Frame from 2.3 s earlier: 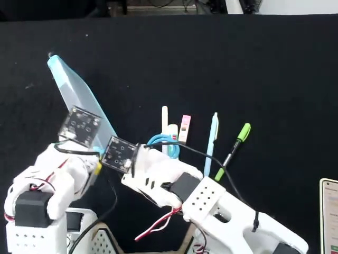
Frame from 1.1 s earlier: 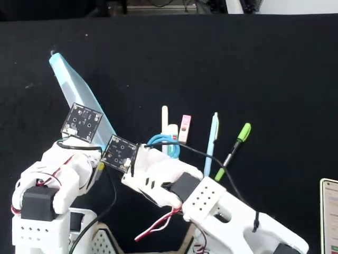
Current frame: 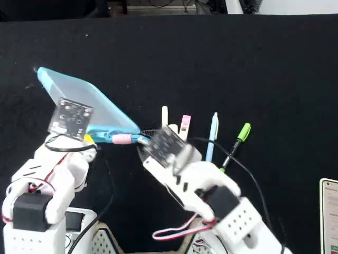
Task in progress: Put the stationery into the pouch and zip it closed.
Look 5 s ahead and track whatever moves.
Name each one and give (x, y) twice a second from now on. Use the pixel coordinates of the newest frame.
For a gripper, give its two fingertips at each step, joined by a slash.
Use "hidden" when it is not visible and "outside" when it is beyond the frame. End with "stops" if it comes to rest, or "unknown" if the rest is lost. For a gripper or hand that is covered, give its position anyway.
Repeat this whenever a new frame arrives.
translucent blue zipper pouch: (86, 107) (89, 117) (84, 119) (80, 122) (82, 125) (85, 128) (85, 132) stops
left gripper: (86, 133)/(80, 131) (75, 119)/(69, 119) (60, 120)/(54, 119) (45, 121)/(39, 120) (57, 126)/(39, 125) (69, 132)/(40, 130) (53, 138)/(25, 138) (38, 144)/(11, 146) (31, 145)/(5, 149) (29, 144)/(4, 149) (27, 144)/(3, 149)
right gripper: (137, 141)/(140, 133) (147, 145)/(149, 135) (143, 148)/(148, 131) (138, 151)/(147, 128) (121, 150)/(130, 126) (103, 149)/(114, 125) (113, 165)/(125, 143) (117, 191)/(127, 169) (116, 206)/(124, 185) (114, 210)/(121, 189) (108, 212)/(114, 191)

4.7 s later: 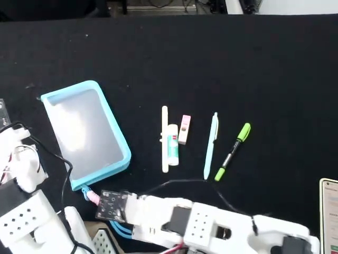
translucent blue zipper pouch: (86, 134) (86, 134) (90, 136) (95, 137) (95, 137) (95, 137) (96, 136) (100, 128) (102, 123) (103, 125) (103, 126)
left gripper: (28, 144)/(3, 149) (27, 144)/(3, 149) (27, 144)/(3, 149) (28, 144)/(3, 149) (28, 144)/(3, 149) (28, 144)/(3, 149) (29, 144)/(4, 149) (34, 143)/(8, 146) (61, 143)/(31, 140) (92, 146)/(59, 137) (103, 144)/(59, 136)
right gripper: (113, 212)/(120, 191) (113, 208)/(117, 192) (136, 194)/(140, 186) (155, 183)/(161, 169) (137, 189)/(145, 171) (120, 197)/(127, 181) (119, 185)/(122, 179) (123, 164)/(126, 158) (118, 150)/(121, 144) (117, 144)/(120, 138) (117, 143)/(120, 137)

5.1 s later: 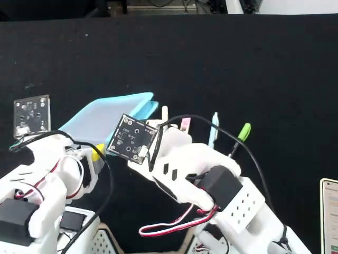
translucent blue zipper pouch: (103, 126) (105, 127) (106, 126) (106, 123) (106, 120) (96, 125) (98, 126) (94, 122) (91, 119) (93, 118) (95, 130)
left gripper: (104, 143)/(57, 137) (118, 151)/(74, 139) (112, 146)/(76, 135) (98, 141)/(69, 132) (81, 135)/(57, 128) (58, 130)/(36, 127) (63, 119)/(34, 114) (58, 114)/(38, 113) (52, 107)/(35, 108) (56, 105)/(47, 106) (57, 122)/(50, 122)
right gripper: (117, 143)/(120, 137) (117, 143)/(120, 137) (117, 143)/(121, 137) (127, 134)/(131, 128) (139, 123)/(143, 116) (155, 115)/(161, 106) (158, 121)/(163, 113) (157, 122)/(163, 114) (155, 123)/(160, 115) (153, 122)/(168, 102) (155, 123)/(174, 96)

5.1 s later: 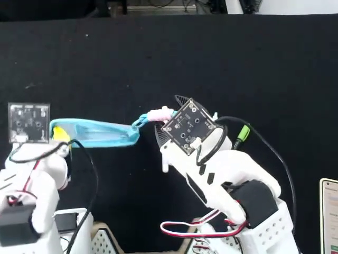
translucent blue zipper pouch: (95, 133) (96, 132) (96, 131) (96, 131) (97, 131) (102, 127) (101, 124) (103, 130) (103, 131) (101, 129) (98, 131)
left gripper: (57, 126)/(50, 126) (61, 125)/(55, 124) (60, 125)/(54, 124) (59, 124)/(53, 123) (60, 124)/(54, 123) (68, 123)/(62, 122) (67, 119)/(61, 118) (71, 123)/(65, 122) (72, 122)/(65, 121) (74, 120)/(67, 117) (74, 122)/(68, 119)
right gripper: (155, 123)/(175, 95) (157, 146)/(180, 124) (172, 151)/(197, 127) (186, 156)/(213, 131) (196, 160)/(226, 133) (193, 157)/(224, 132) (192, 154)/(224, 127) (187, 148)/(218, 121) (183, 145)/(213, 119) stops

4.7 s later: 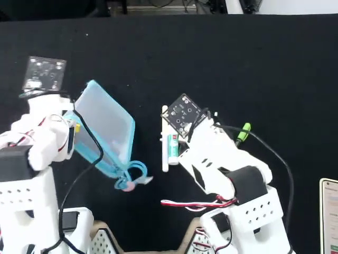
translucent blue zipper pouch: (100, 129) (97, 133) (92, 139) (91, 136) (92, 137) (99, 124) (101, 126) (98, 121) (100, 121) (103, 122) (105, 121)
left gripper: (78, 122)/(72, 119) (71, 122)/(65, 119) (66, 117)/(60, 115) (62, 107)/(57, 106) (64, 107)/(58, 107) (67, 112)/(60, 111) (68, 114)/(62, 112) (64, 124)/(58, 122) (66, 126)/(59, 124) (69, 124)/(63, 123) (72, 121)/(66, 119)
right gripper: (182, 145)/(212, 120) (181, 147)/(210, 121) (145, 158)/(171, 129) (112, 169)/(129, 138) (111, 161)/(119, 131) (126, 142)/(130, 133) (127, 140)/(131, 133) (126, 136)/(130, 129) (127, 136)/(131, 130) (128, 137)/(133, 131) (129, 137)/(134, 131)

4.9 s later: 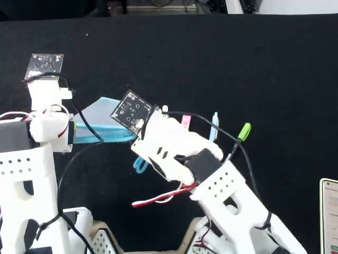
left gripper: (72, 122)/(66, 121) (74, 114)/(67, 113) (68, 117)/(62, 116) (65, 120)/(58, 118) (67, 123)/(60, 121) stops
right gripper: (129, 138)/(134, 131) (130, 136)/(135, 130) (126, 136)/(134, 127) (131, 140)/(145, 121) (189, 111)/(211, 104) (212, 112)/(232, 109) (213, 120)/(227, 119) (212, 123)/(218, 123) (211, 116)/(217, 116) (209, 115)/(216, 115) (207, 117)/(214, 117)

